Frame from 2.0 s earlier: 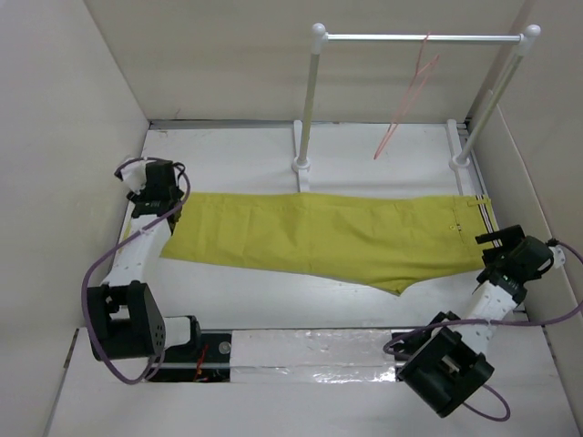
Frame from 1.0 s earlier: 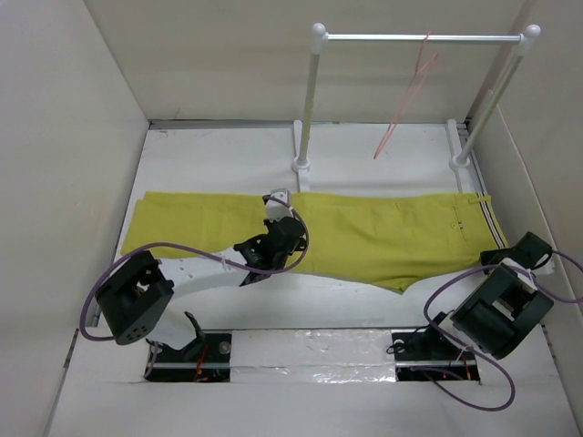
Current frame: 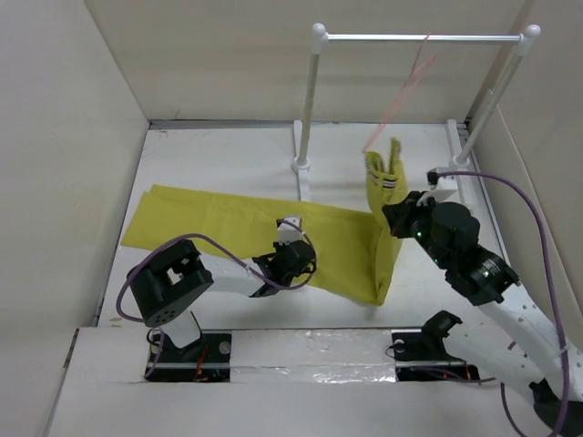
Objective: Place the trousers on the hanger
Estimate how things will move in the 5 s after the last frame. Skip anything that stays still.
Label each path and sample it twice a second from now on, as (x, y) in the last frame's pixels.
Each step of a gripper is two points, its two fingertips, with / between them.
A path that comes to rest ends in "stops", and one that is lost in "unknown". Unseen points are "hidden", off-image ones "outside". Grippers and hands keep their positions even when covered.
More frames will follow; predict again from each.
yellow-green trousers: (278, 232) (261, 233) (276, 207) (289, 207) (278, 229) (258, 248) (262, 252) stops
pink wire hanger: (404, 94) (416, 97) (409, 91) (411, 91) (410, 95) (415, 96) (406, 94) (415, 95) (414, 96) (411, 95) (418, 92)
robot's left gripper: (301, 255)/(303, 255) (299, 262)/(302, 262) (325, 270)/(328, 270) (316, 260)/(331, 262) (213, 216)/(223, 210) (140, 221)/(144, 213) (202, 242)/(222, 234) (204, 237)/(224, 216) (181, 278)/(195, 249) (161, 282)/(168, 252) (173, 251)/(176, 243)
robot's right gripper: (383, 206)/(383, 206) (322, 190)/(322, 190) (350, 127)/(350, 127) (357, 122)/(357, 122) (270, 135)/(270, 135) (169, 235)/(196, 217) (281, 189)/(281, 189) (327, 213)/(333, 209) (336, 228)/(342, 223) (336, 230)/(341, 225) (330, 233)/(335, 228)

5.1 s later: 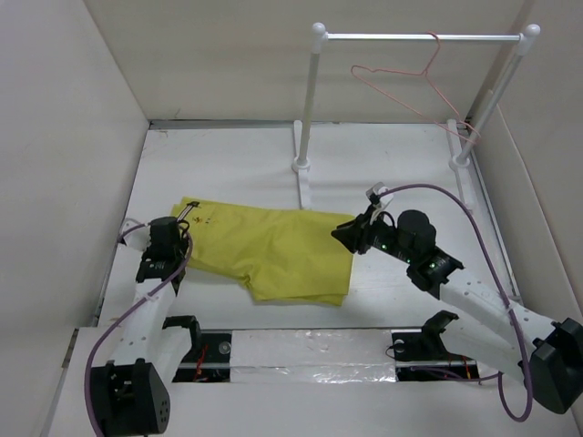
yellow-green trousers: (262, 251) (261, 237) (262, 245) (262, 249) (262, 250) (260, 251) (258, 253) stops
robot's left gripper: (176, 243)/(177, 240) (196, 179)/(198, 176) (162, 255)/(169, 235) (196, 213)/(210, 196) (231, 211)/(247, 197) (210, 226)/(219, 207) (269, 214)/(272, 212) (296, 231)/(299, 231) (297, 221)/(300, 221) (295, 204)/(298, 204) (292, 204)/(301, 205)
robot's right gripper: (330, 233)/(335, 228) (330, 231)/(335, 227) (329, 232)/(335, 227) (330, 247)/(330, 247) (337, 272)/(339, 271) (348, 246)/(350, 246) (323, 219)/(323, 219) (329, 231)/(329, 231) (332, 273)/(332, 273) (371, 166)/(371, 166) (406, 98)/(433, 101)

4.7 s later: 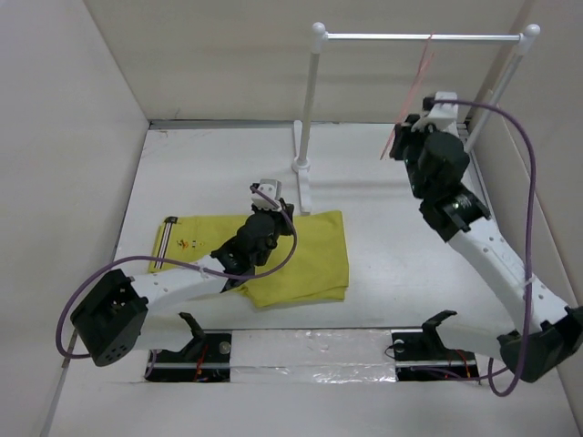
yellow-green trousers: (256, 257) (256, 257) (256, 257) (256, 257) (256, 257) (256, 257) (256, 257) (256, 257) (256, 257) (256, 257) (276, 253)
pink wire hanger: (412, 95) (413, 96) (422, 95) (397, 147) (377, 192) (376, 206) (376, 211) (358, 233) (346, 254) (341, 261) (332, 257)
robot's left gripper: (290, 204)/(293, 204) (292, 205)/(301, 206) (290, 205)/(305, 208) (294, 206)/(312, 211) (343, 170)/(362, 175) (365, 177)/(382, 182) (372, 175)/(376, 176) (354, 200)/(357, 200) (339, 229)/(341, 229) (331, 234)/(333, 233) (325, 231)/(328, 231)
robot's right gripper: (397, 123)/(399, 123) (403, 108)/(415, 109) (419, 107)/(419, 107) (413, 142)/(413, 142) (380, 206)/(380, 206) (374, 214)/(374, 214) (373, 215)/(377, 214) (379, 222)/(384, 221) (355, 241)/(356, 241) (335, 255)/(344, 252) (341, 254)/(341, 254)

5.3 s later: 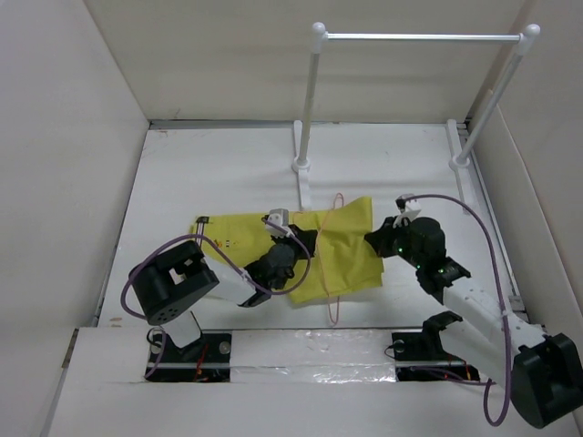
yellow-green trousers: (290, 251) (319, 246) (319, 246) (317, 244) (316, 242) (317, 240) (325, 231) (346, 206) (368, 180) (426, 151) (437, 144)
pink wire hanger: (326, 254) (306, 254) (311, 254) (316, 246) (319, 236) (322, 223) (334, 204) (362, 166) (390, 128) (441, 93) (466, 86)
robot's left gripper: (313, 230)/(316, 230) (293, 230)/(296, 230) (300, 228)/(304, 228) (304, 222)/(308, 222) (311, 207)/(315, 207) (312, 200)/(316, 200) (316, 160)/(346, 168) (279, 153)/(306, 158) (296, 190)/(308, 192) (289, 215)/(300, 217) (286, 221)/(298, 224)
robot's right gripper: (366, 235)/(366, 235) (395, 229)/(395, 229) (392, 230)/(392, 230) (380, 222)/(381, 221) (310, 260)/(319, 255) (306, 250)/(306, 250) (322, 229)/(322, 229) (344, 189)/(344, 189) (374, 145)/(374, 145) (422, 102)/(422, 102) (448, 91)/(448, 91)

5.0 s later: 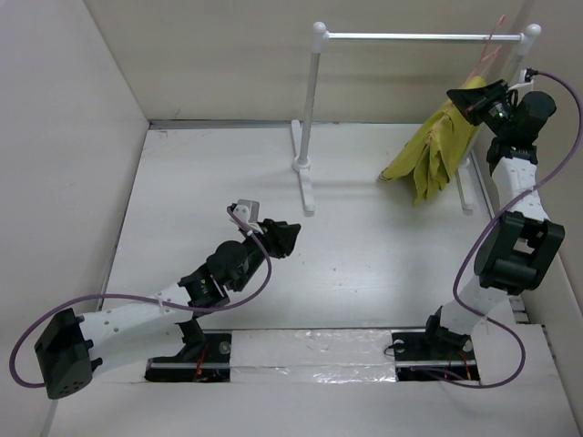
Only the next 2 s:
pink wire hanger: (466, 86) (476, 90) (484, 94) stops
robot's left gripper: (286, 221)/(298, 224) (285, 224)/(298, 226) (277, 220)/(295, 223) (265, 204)/(290, 206) (256, 199)/(285, 198)
robot's right gripper: (448, 91)/(448, 91) (461, 97)/(461, 97) (460, 99)/(462, 109) (492, 88)/(511, 104) (437, 126)/(459, 132)

